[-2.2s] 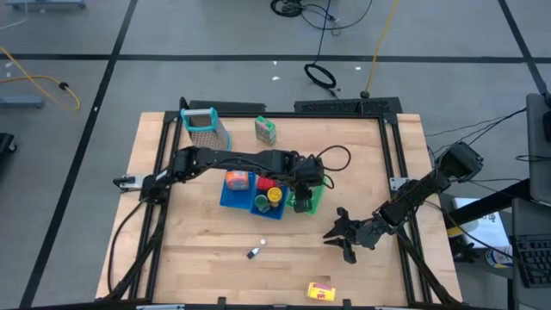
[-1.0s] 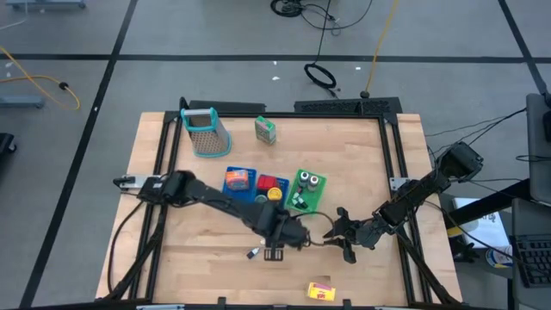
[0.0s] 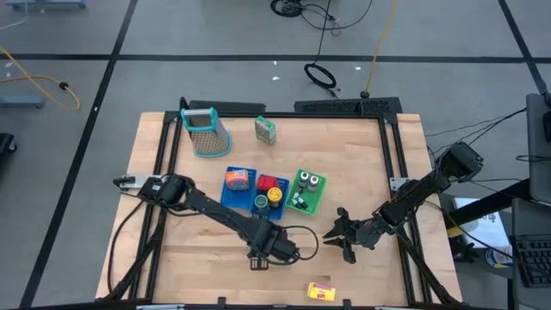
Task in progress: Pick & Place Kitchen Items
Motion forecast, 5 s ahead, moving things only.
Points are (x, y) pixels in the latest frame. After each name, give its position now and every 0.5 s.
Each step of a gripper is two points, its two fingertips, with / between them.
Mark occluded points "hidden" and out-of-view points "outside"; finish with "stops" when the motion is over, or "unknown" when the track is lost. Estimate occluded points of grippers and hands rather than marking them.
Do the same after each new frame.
robot's left gripper: (260, 235)/(260, 246) (261, 237)/(261, 246) (262, 241)/(262, 243) (268, 239)/(268, 242) (287, 229)/(287, 231) (300, 201)/(300, 203) (305, 194)/(305, 196) (306, 195)/(306, 198) (306, 195)/(306, 197) (307, 195)/(307, 197) (307, 190)/(307, 199)

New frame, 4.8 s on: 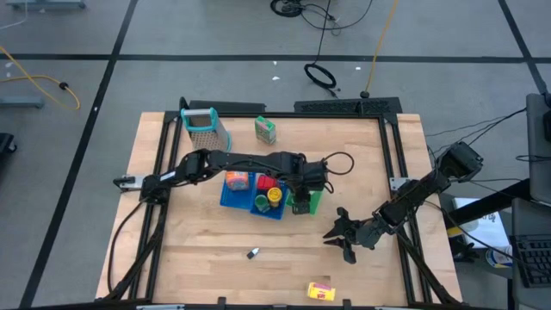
robot's left gripper: (307, 190)/(307, 198) (293, 200)/(293, 209) (283, 228)/(283, 236) (264, 242)/(266, 251) (251, 254)/(252, 261) (252, 250)/(254, 257) (258, 248)/(260, 255) (255, 248)/(259, 253) (251, 250)/(255, 254) (248, 252)/(252, 256) (248, 253)/(253, 258)

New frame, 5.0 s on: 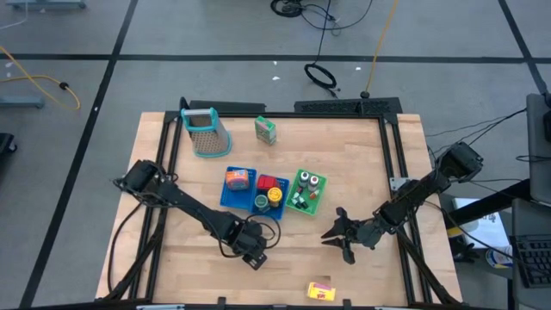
small black and white bottle: hidden hidden (278, 232) (297, 197) (301, 187) (304, 186) (304, 192) stops
robot's left gripper: (249, 254)/(253, 258) (252, 252)/(253, 253) (276, 235)/(277, 237) (297, 202)/(297, 204) (299, 190)/(300, 192) (301, 186)/(304, 190) (300, 184)/(304, 192) (300, 194)/(303, 202) (300, 195)/(303, 203) (299, 200)/(301, 207) (299, 201)/(301, 208)
robot's right gripper: (322, 242)/(322, 238) (322, 242)/(322, 238) (322, 242)/(322, 238) (322, 242)/(322, 238) (322, 242)/(322, 238) (322, 242)/(322, 238) (322, 243)/(321, 239) (342, 264)/(340, 260) (342, 289)/(341, 285) (340, 299)/(339, 296) (339, 300)/(338, 295)

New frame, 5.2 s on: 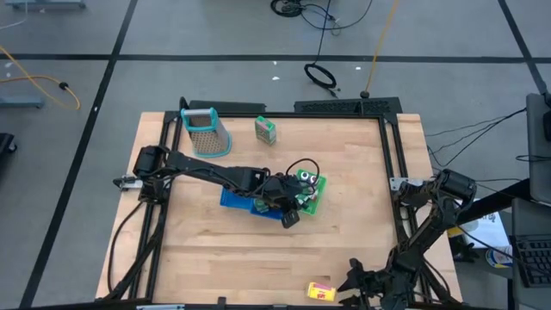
yellow box: (321, 292) (321, 292) (319, 293) (317, 293) (316, 293) (316, 289) (311, 274) (308, 248) (305, 230) (301, 217) (305, 212)
robot's left gripper: (299, 201)/(301, 208) (299, 201)/(301, 208) (299, 201)/(301, 208) (299, 201)/(302, 208) (299, 201)/(302, 208) (298, 203)/(301, 210) (291, 208)/(292, 216) (282, 214)/(280, 224) (286, 210)/(285, 221) (289, 200)/(289, 219) (292, 202)/(290, 222)
robot's right gripper: (339, 302)/(338, 292) (336, 303)/(333, 290) (332, 300)/(329, 286) (327, 297)/(325, 283) (325, 300)/(321, 285) (320, 294)/(318, 286) (313, 280)/(312, 275) (310, 251)/(309, 246) (306, 228)/(305, 224) (300, 217)/(300, 212) (303, 209)/(303, 205)

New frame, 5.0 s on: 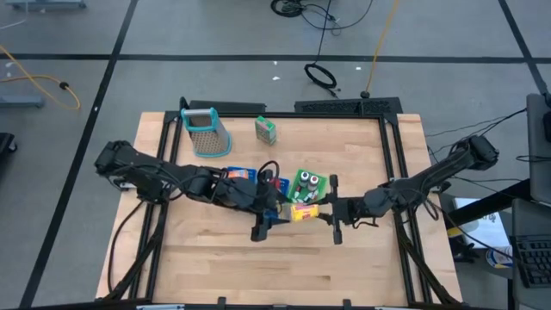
yellow box: (305, 212) (305, 202) (300, 196) (289, 188) (269, 183) (251, 184) (244, 193) stops
robot's left gripper: (292, 202)/(290, 222) (293, 194)/(293, 212) (290, 187)/(291, 192) (278, 172)/(280, 177) (258, 180)/(260, 185) (242, 186)/(244, 190) (238, 191)/(240, 195) (239, 192)/(241, 196) (239, 192)/(242, 198) (239, 189)/(244, 201) (245, 186)/(249, 199)
robot's right gripper: (303, 209)/(303, 205) (303, 203)/(303, 199) (302, 202)/(302, 196) (310, 206)/(310, 194) (316, 204)/(316, 192) (317, 203)/(317, 192) (316, 202)/(317, 191) (316, 202)/(317, 191) (316, 203)/(317, 191) (316, 202)/(317, 191) (312, 197)/(313, 186)

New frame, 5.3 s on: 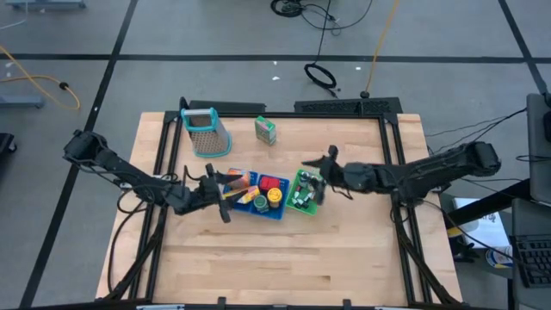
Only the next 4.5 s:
robot's left gripper: (243, 176)/(248, 190) (243, 169)/(249, 182) (250, 147)/(258, 160) (257, 134)/(261, 148) (263, 120)/(264, 133) (266, 117)/(264, 130) (265, 116)/(262, 129) (267, 115)/(264, 128) (267, 121)/(264, 133) (265, 125)/(264, 130)
robot's right gripper: (299, 175)/(302, 165) (289, 159)/(293, 151) (288, 165)/(291, 157) (288, 176)/(289, 166) (289, 181)/(290, 171) (289, 182)/(290, 172) (289, 184)/(290, 175) stops

